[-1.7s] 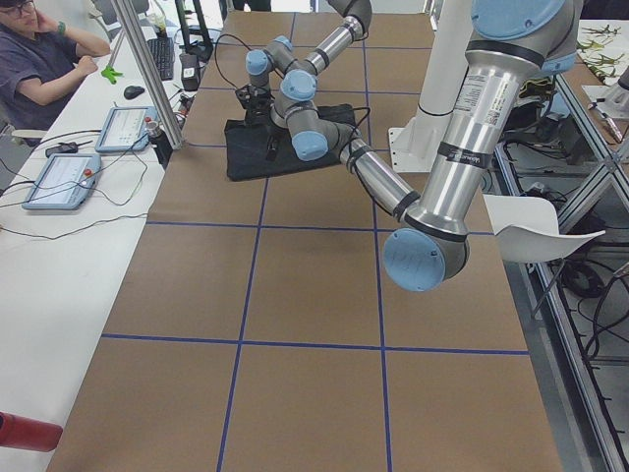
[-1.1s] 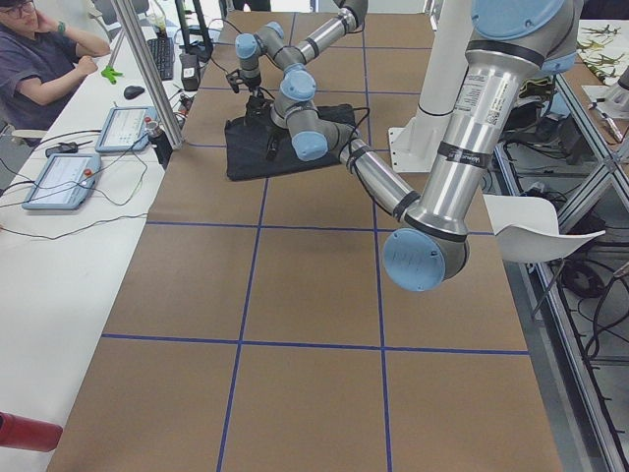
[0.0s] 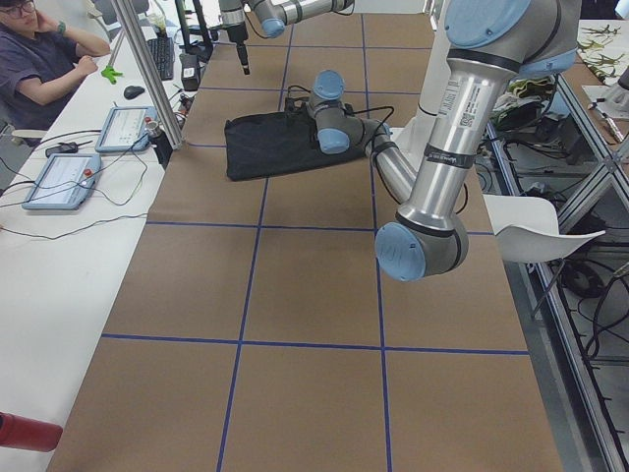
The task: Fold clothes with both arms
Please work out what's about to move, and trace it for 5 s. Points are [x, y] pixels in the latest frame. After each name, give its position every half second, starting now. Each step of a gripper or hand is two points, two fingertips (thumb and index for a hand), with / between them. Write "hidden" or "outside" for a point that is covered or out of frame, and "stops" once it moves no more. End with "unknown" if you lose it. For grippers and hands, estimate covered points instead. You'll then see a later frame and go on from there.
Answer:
robot's left gripper: [311, 144]/[309, 120] [342, 145]/[337, 123] [353, 151]/[347, 131] [361, 155]/[354, 137] [361, 155]/[356, 140] [360, 146]/[360, 146] [360, 152]/[360, 152] [360, 157]/[360, 157] [361, 158]/[361, 158] [364, 153]/[364, 152] [365, 151]/[365, 151]
robot's right gripper: [249, 75]/[248, 68] [257, 68]/[257, 64] [261, 71]/[262, 66] [263, 73]/[264, 67] [263, 73]/[264, 67] [266, 76]/[267, 70] [275, 91]/[278, 84] [298, 110]/[303, 104] [326, 114]/[330, 108] [341, 118]/[344, 110] [352, 125]/[355, 117]

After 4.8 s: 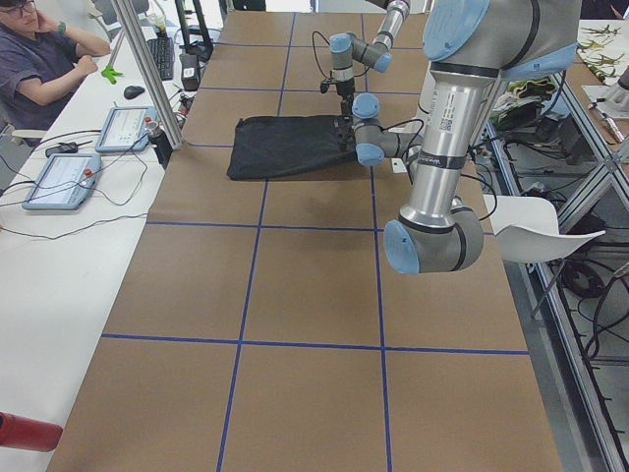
robot's right gripper: [349, 123]/[353, 115] [352, 126]/[356, 116] [355, 126]/[359, 116] [357, 126]/[361, 116] [358, 126]/[361, 117] [359, 126]/[362, 118] [360, 124]/[361, 123] [360, 124]/[362, 118] [363, 126]/[365, 118] [364, 126]/[366, 120] [364, 123]/[364, 123]

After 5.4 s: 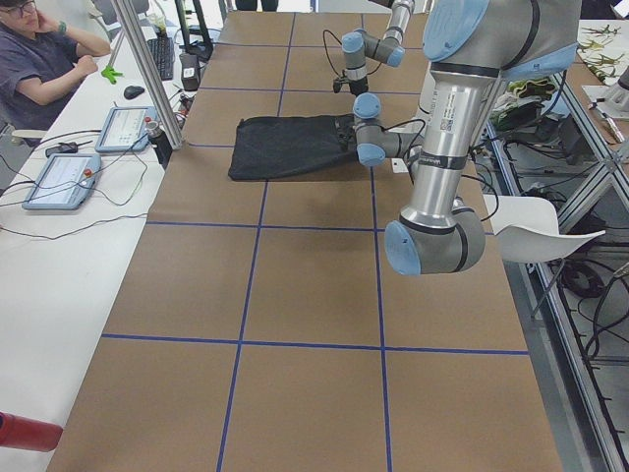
black garment: [294, 147] [299, 147] [303, 147] [298, 147] [290, 147] [286, 147] [280, 147] [274, 147] stops
robot's left gripper: [366, 151]/[365, 151] [370, 155]/[370, 154] [378, 149]/[378, 148] [360, 135]/[360, 134] [316, 128]/[316, 127] [283, 145]/[283, 144] [260, 159]/[260, 159] [250, 157]/[250, 157] [242, 158]/[241, 158] [241, 159]/[239, 155] [236, 160]/[228, 142]
robot's right gripper: [366, 120]/[366, 120] [376, 112]/[376, 112] [379, 104]/[379, 103] [352, 92]/[352, 92] [316, 90]/[316, 90] [286, 95]/[286, 95] [271, 103]/[271, 103] [269, 105]/[269, 105] [270, 108]/[270, 107] [268, 108]/[269, 107] [260, 107]/[269, 99]

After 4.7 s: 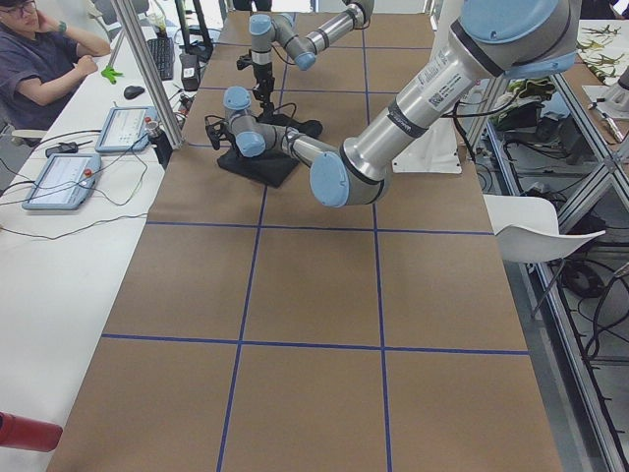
robot's left gripper: [241, 160]/[236, 150] [233, 159]/[225, 139] [232, 159]/[224, 139] [234, 162]/[226, 141] stops
robot's right gripper: [264, 107]/[269, 103] [262, 111]/[272, 102] [276, 124]/[281, 114] [283, 129]/[286, 119] [285, 131]/[286, 123] [285, 132]/[287, 126] [288, 133]/[288, 130] [289, 133]/[289, 133] [281, 126]/[281, 126] [272, 116]/[272, 116] [264, 110]/[264, 110]

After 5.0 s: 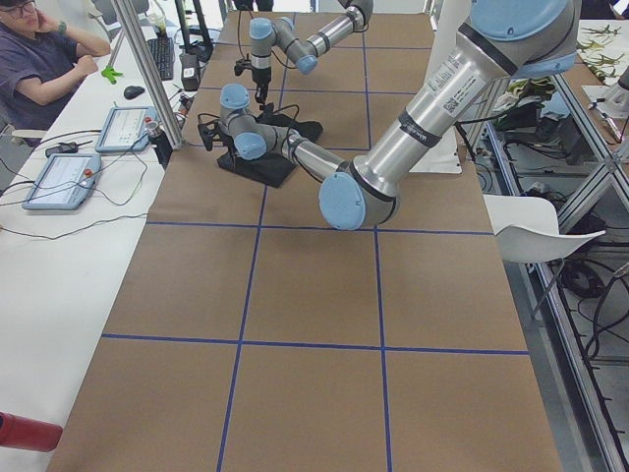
robot's right gripper: [264, 110]/[264, 110] [273, 119]/[273, 117] [282, 123]/[283, 116] [288, 127]/[289, 120] [290, 127]/[291, 125] [290, 127]/[291, 124] [289, 129]/[290, 123] [290, 129]/[290, 127] [284, 123]/[284, 123] [267, 107]/[267, 107] [265, 106]/[265, 106]

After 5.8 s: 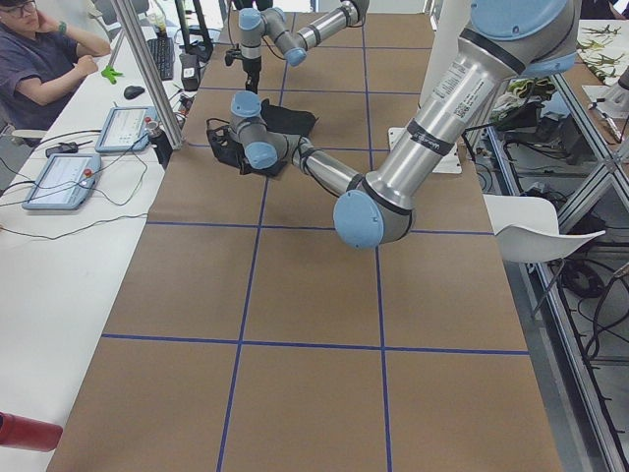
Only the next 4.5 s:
human hand on the left: [92, 59]/[96, 67] [92, 59]/[96, 67] [92, 59]/[96, 67] [92, 59]/[96, 67] [93, 58]/[97, 65] [96, 59]/[102, 65] [110, 67]/[119, 71] stops
robot's left gripper: [243, 173]/[235, 151] [244, 191]/[241, 167] [233, 234]/[239, 209] [219, 258]/[233, 233] [223, 288]/[240, 262] [230, 322]/[250, 296] [238, 329]/[256, 299] [241, 336]/[260, 306] [262, 344]/[278, 312] [283, 356]/[296, 322]
robot's right gripper: [254, 100]/[256, 94] [243, 69]/[248, 60] [256, 41]/[254, 31] [272, 28]/[268, 18] [286, 27]/[282, 17] [301, 18]/[299, 9] [314, 13]/[314, 5] [318, 14]/[317, 6] stops

